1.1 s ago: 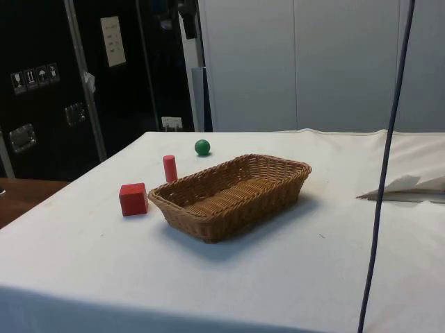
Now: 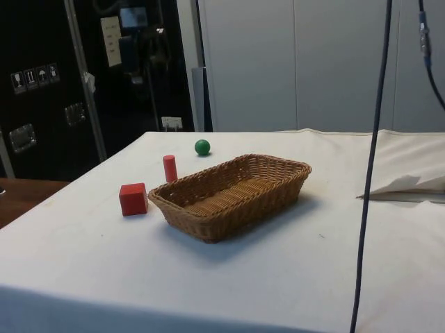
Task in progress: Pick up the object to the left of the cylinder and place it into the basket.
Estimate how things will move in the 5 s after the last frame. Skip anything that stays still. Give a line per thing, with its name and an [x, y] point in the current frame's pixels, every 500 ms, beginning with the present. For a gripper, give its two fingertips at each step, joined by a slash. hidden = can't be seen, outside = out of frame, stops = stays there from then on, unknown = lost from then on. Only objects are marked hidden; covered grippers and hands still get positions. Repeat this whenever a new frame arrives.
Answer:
red cube: [133, 199] [133, 199] [133, 199] [133, 199] [133, 199] [133, 199] [133, 199] [134, 197] [132, 189] [129, 177] [131, 161]
robot gripper: [140, 96]/[162, 85] [130, 115]/[150, 100] [126, 131]/[143, 114] [126, 146]/[140, 128] [126, 165]/[137, 145] [125, 182]/[133, 161] [128, 200]/[135, 178] [132, 207]/[137, 189] [131, 199]/[135, 185] [128, 186]/[132, 172] [129, 171]/[134, 158]

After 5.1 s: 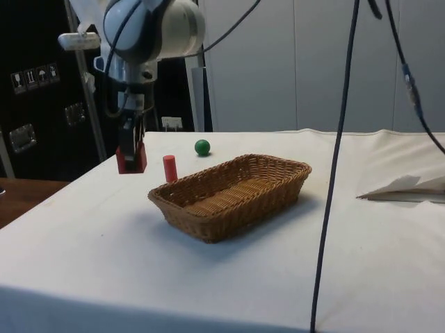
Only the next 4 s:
red cube: [131, 158] [145, 152] [163, 151] [183, 155] [205, 168] [227, 181] [230, 190] stops
robot gripper: [130, 168]/[134, 155] [144, 161]/[148, 148] [162, 161]/[164, 147] [184, 165]/[184, 152] [208, 179]/[206, 165] [232, 194]/[227, 178] [234, 201]/[229, 182] [229, 195]/[225, 173] [221, 188]/[218, 166]

